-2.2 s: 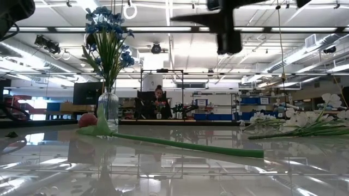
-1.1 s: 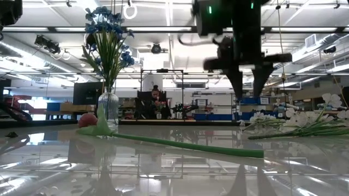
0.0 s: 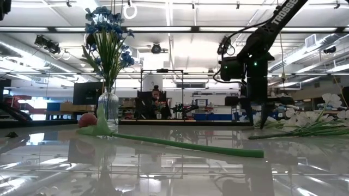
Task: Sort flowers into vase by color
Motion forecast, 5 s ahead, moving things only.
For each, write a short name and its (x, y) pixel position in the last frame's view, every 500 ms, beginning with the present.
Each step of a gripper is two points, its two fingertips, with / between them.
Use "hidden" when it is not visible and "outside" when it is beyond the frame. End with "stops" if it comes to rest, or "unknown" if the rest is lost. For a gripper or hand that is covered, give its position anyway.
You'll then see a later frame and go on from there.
white flower bunch: (266, 122) (213, 93) (177, 43) (164, 5) (162, 4) (162, 5) hidden hidden hidden hidden hidden
robot's right gripper: (253, 130)/(262, 130) (229, 116)/(230, 117) (170, 21)/(170, 22) outside outside outside outside outside/(170, 1) outside/(170, 1) outside outside

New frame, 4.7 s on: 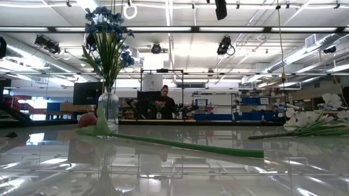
white flower bunch: (315, 122) (315, 122) (315, 122) (315, 122) (315, 122) (315, 122) (313, 122) (311, 122) (309, 122) (307, 122) (305, 122)
robot's left gripper: outside outside outside outside outside (30, 12)/outside (46, 6)/outside (49, 2)/outside (50, 1)/outside (53, 2)/outside (53, 2)/outside
robot's right gripper: outside outside outside/(168, 5) (163, 41)/(171, 55) (215, 82)/(231, 93) (288, 118)/(309, 120) (330, 120)/outside (308, 142)/(329, 141) (290, 129)/(307, 130) (278, 128)/(294, 130) (259, 124)/(273, 127)

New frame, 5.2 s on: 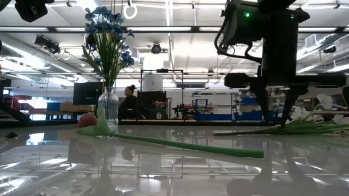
white flower bunch: (304, 122) (310, 120) (204, 101) (183, 10) hidden hidden hidden hidden hidden hidden hidden
robot's left gripper: (53, 2)/outside (56, 3)/outside outside outside outside outside outside outside outside outside outside
robot's right gripper: (268, 126)/(282, 127) (274, 136)/(284, 137) (213, 99)/(214, 100) (171, 8)/(172, 9) outside outside outside outside outside outside outside

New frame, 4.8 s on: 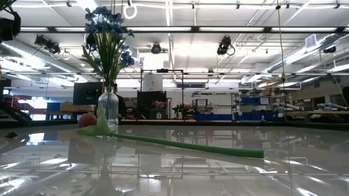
robot's right gripper: outside outside outside outside outside outside outside outside outside outside (126, 58)/(144, 71)

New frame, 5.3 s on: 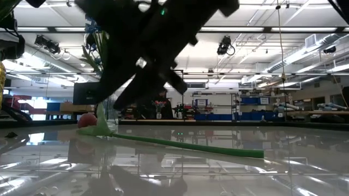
pink tulip with green stem: (152, 138) (152, 139) (161, 134) hidden hidden hidden hidden hidden (183, 4) hidden hidden
robot's right gripper: (102, 96)/(119, 104) (106, 138)/(120, 140) (128, 134)/(129, 134) (162, 41)/(163, 41) outside outside outside outside outside outside (165, 0)/(174, 12)

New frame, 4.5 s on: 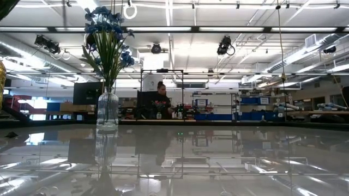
robot's right gripper: outside (165, 0)/(174, 12) outside/(174, 10) outside/(176, 8) outside/(178, 5) outside/(177, 4) outside/(177, 4) outside/(177, 4) outside/(176, 4) outside outside

